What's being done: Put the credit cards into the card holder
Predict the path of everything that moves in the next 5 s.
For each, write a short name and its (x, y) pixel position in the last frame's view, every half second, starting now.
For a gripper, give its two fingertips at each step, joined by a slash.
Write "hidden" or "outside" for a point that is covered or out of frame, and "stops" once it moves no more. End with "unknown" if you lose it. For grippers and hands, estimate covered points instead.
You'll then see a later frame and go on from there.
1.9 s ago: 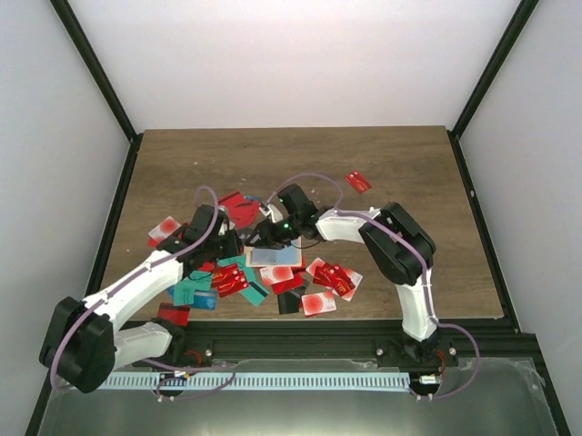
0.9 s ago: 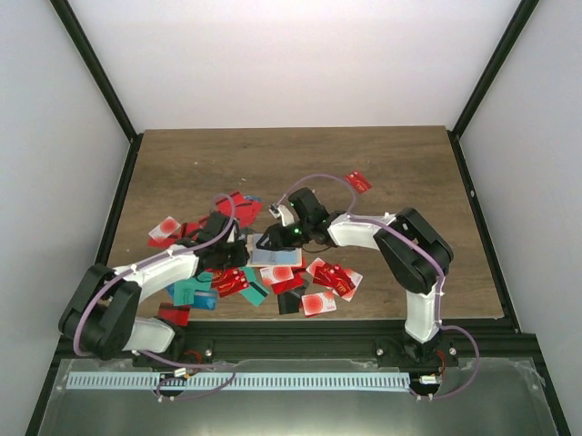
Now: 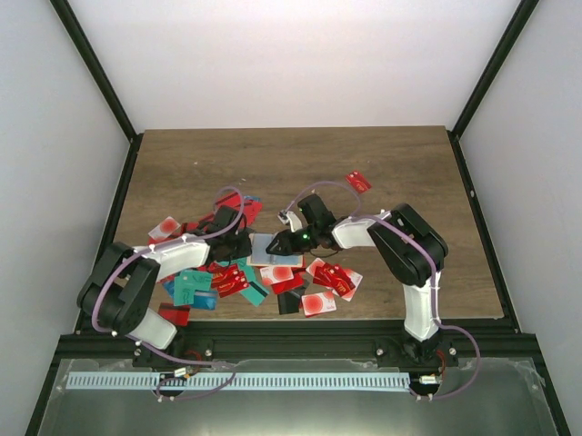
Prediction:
robot's left gripper: (242, 248)/(249, 246) (230, 233)/(240, 230) (256, 253)/(267, 252) (292, 282)/(302, 285) (311, 288)/(321, 292) (325, 279)/(331, 281) (329, 274)/(332, 275) (328, 276)/(330, 277) (329, 277)/(331, 277) (328, 283)/(330, 284) (326, 283)/(328, 284)
robot's right gripper: (267, 251)/(275, 251) (269, 251)/(276, 251) (284, 246)/(295, 245) (319, 281)/(336, 282) (334, 290)/(351, 295) (344, 275)/(361, 282) (345, 275)/(360, 283) (341, 277)/(355, 285) (330, 284)/(343, 292) (337, 273)/(351, 280) (339, 272)/(353, 279)

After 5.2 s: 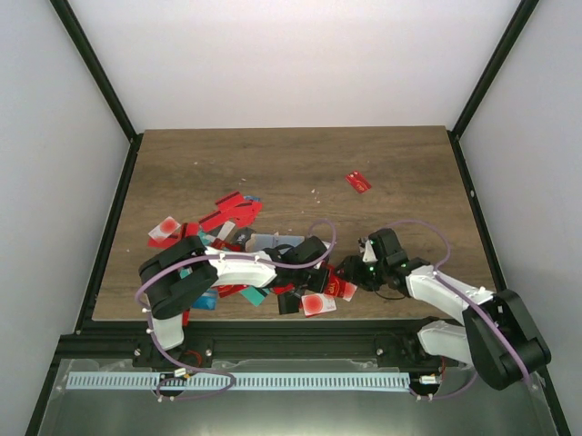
white card with red circles: (318, 303) (312, 312) (312, 318) (312, 318) (312, 318) (311, 319) (309, 321) (310, 322) (309, 318) (307, 291) (303, 267)
red card with gold lettering: (334, 282) (324, 291) (325, 299) (325, 301) (325, 300) (324, 297) (323, 295) (323, 295) (323, 291) stops
robot's left gripper: (325, 281)/(327, 282) (315, 294)/(317, 294) (315, 300)/(317, 301) (309, 298)/(312, 299) (307, 302)/(310, 303) (305, 306)/(308, 307) (308, 309)/(310, 310) (309, 309)/(312, 311) (308, 308)/(311, 309) (297, 278)/(303, 279) (275, 252)/(286, 254)
robot's right gripper: (334, 272)/(347, 278) (321, 285)/(334, 290) (324, 298)/(337, 304) (330, 313)/(343, 318) (323, 324)/(334, 331) (318, 317)/(326, 325) (319, 315)/(325, 322) (322, 317)/(324, 320) (321, 316)/(321, 316) (321, 307)/(321, 308) (315, 261)/(315, 261)

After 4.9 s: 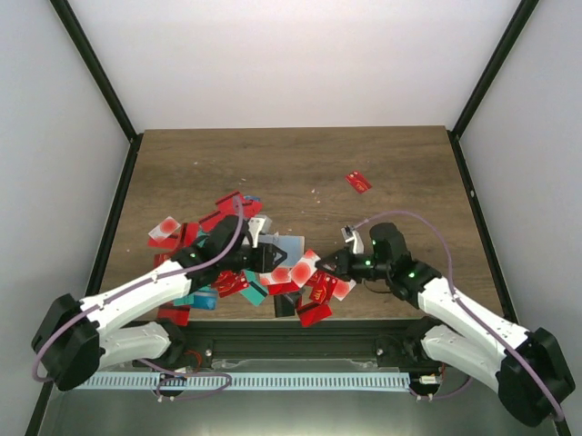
white card with red circles: (305, 268) (292, 259) (291, 249) (290, 239) (290, 227) (294, 238) (288, 244) (283, 248) (279, 250) (276, 251) (274, 251)
robot's left gripper: (277, 254)/(287, 256) (283, 249)/(291, 254) (292, 252)/(292, 252) (290, 231)/(290, 231) (288, 226)/(289, 226) (248, 231)/(256, 229) (242, 246)/(256, 244) (244, 245)/(258, 244) (246, 246)/(259, 245) stops
robot's right gripper: (317, 264)/(317, 265) (304, 254)/(305, 254) (302, 251)/(304, 249) (298, 243)/(299, 241) (293, 238)/(293, 238) (294, 241)/(295, 241) (287, 248)/(287, 249) (283, 253)/(284, 253) (281, 257)/(281, 257) (277, 256)/(277, 257) (275, 256)/(276, 256)

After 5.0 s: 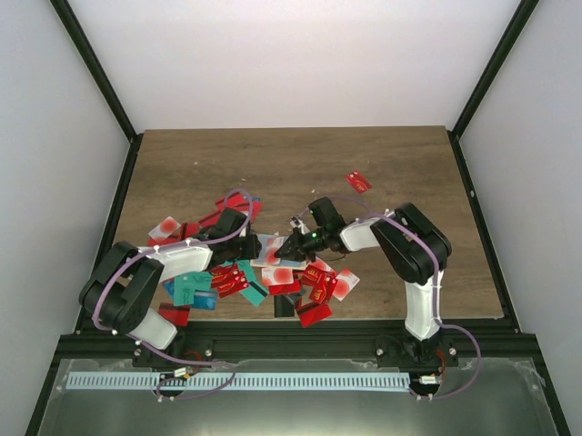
robot's right gripper: (275, 256)/(276, 256) (273, 254)/(273, 254) (271, 254)/(273, 255) (275, 249)/(281, 252) (282, 244)/(288, 245) (285, 243)/(285, 243) (284, 245)/(284, 245) (286, 243)/(286, 243) (286, 244)/(286, 244) (281, 243)/(281, 243) (277, 245)/(277, 245)

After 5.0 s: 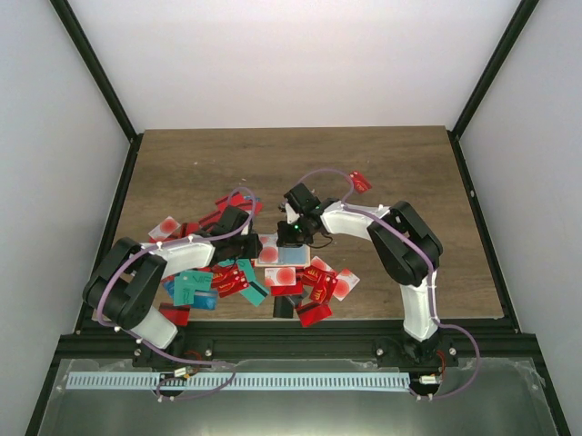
robot's left gripper: (253, 247)/(262, 247) (247, 237)/(259, 237) (227, 213)/(259, 212) (243, 229)/(270, 230) (283, 268)/(306, 277) (297, 294)/(316, 305) (302, 300)/(320, 311) (300, 305)/(318, 315) (299, 310)/(317, 320) (302, 315)/(318, 324) (302, 316)/(319, 325)
robot's right gripper: (277, 245)/(277, 245) (277, 230)/(278, 230) (298, 226)/(320, 226) (316, 245)/(344, 248) (320, 279)/(344, 286) (323, 308)/(341, 319) (316, 315)/(334, 328) (316, 316)/(334, 330) (317, 315)/(332, 329) (312, 314)/(323, 326) (312, 316)/(316, 320)

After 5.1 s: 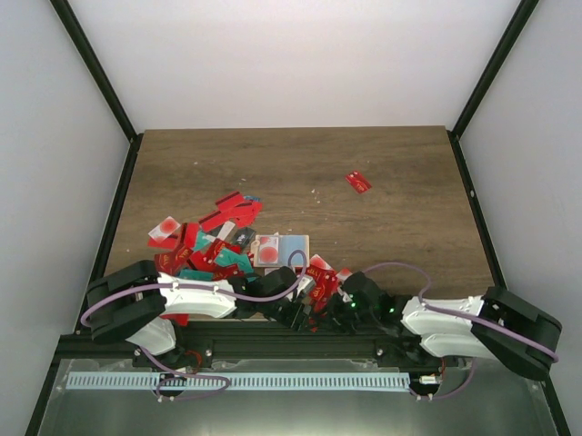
red card with black stripe: (316, 315) (319, 291) (313, 276) (305, 261) (298, 247) (298, 247) (296, 246) (286, 241) (274, 241) (276, 240) (280, 241)
robot's left gripper: (302, 316)/(319, 324) (289, 269)/(314, 278) (263, 234)/(285, 237) (281, 229)/(291, 233) (287, 237)/(292, 241) (293, 243)/(294, 244) (293, 243)/(293, 244) (279, 232)/(280, 232) (273, 235)/(274, 235) (275, 237)/(275, 237) (278, 237)/(278, 237)
robot's right gripper: (313, 317)/(316, 320) (319, 302)/(319, 302) (320, 255)/(320, 255) (304, 246)/(304, 246) (300, 254)/(300, 253) (300, 253)/(300, 253) (299, 252)/(299, 252) (311, 229)/(314, 227) (313, 236)/(319, 237) (311, 239)/(316, 241) (310, 246)/(314, 248)

